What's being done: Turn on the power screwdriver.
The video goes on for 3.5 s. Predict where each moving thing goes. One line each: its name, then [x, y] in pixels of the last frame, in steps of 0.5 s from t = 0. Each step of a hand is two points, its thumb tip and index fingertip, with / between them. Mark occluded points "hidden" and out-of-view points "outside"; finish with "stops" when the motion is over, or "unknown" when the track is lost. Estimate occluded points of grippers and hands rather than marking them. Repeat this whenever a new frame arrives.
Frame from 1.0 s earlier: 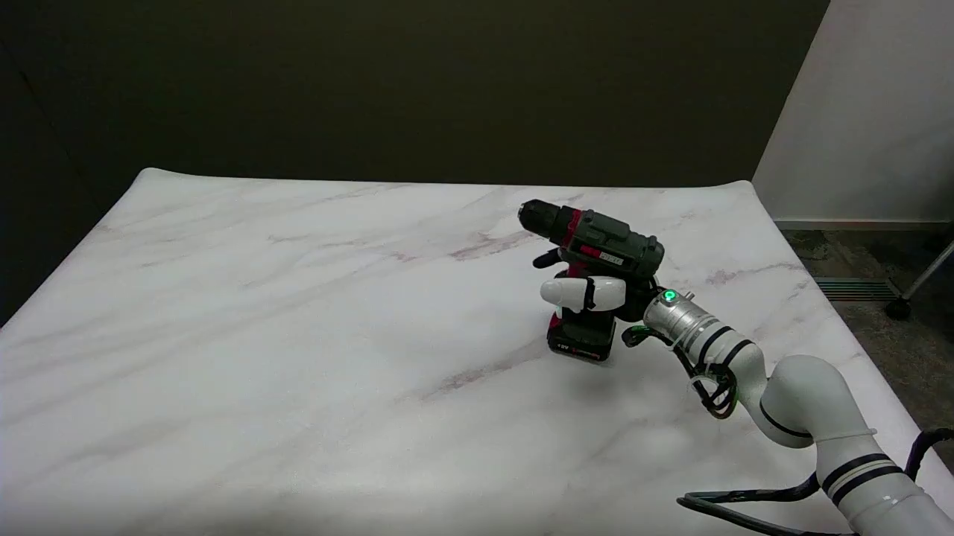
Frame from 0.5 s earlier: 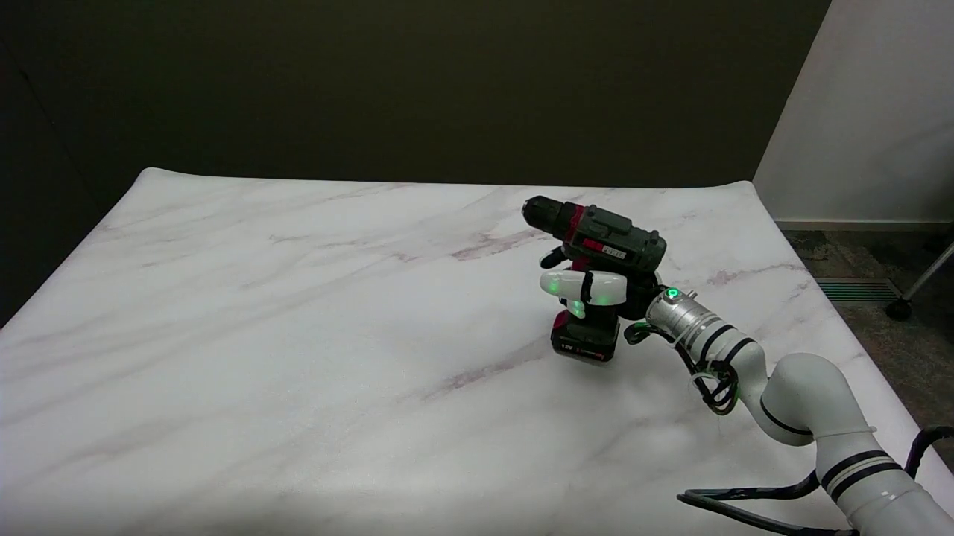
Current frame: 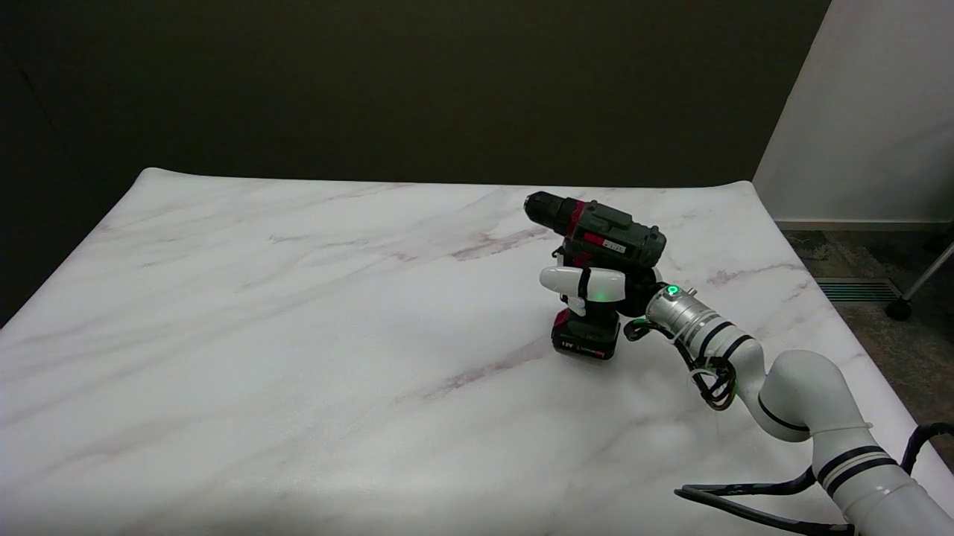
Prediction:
dark green and red power screwdriver: [596, 265] [595, 262] [593, 244] [585, 216] [578, 189] [584, 162] [590, 155] [598, 161]
white and black five-fingered robot hand: [543, 277]/[555, 255] [540, 275]/[555, 252] [538, 255]/[552, 230] [527, 231]/[540, 199] [519, 208]/[532, 170] [528, 178]/[537, 140] [542, 167]/[547, 129] [557, 169]/[560, 132]

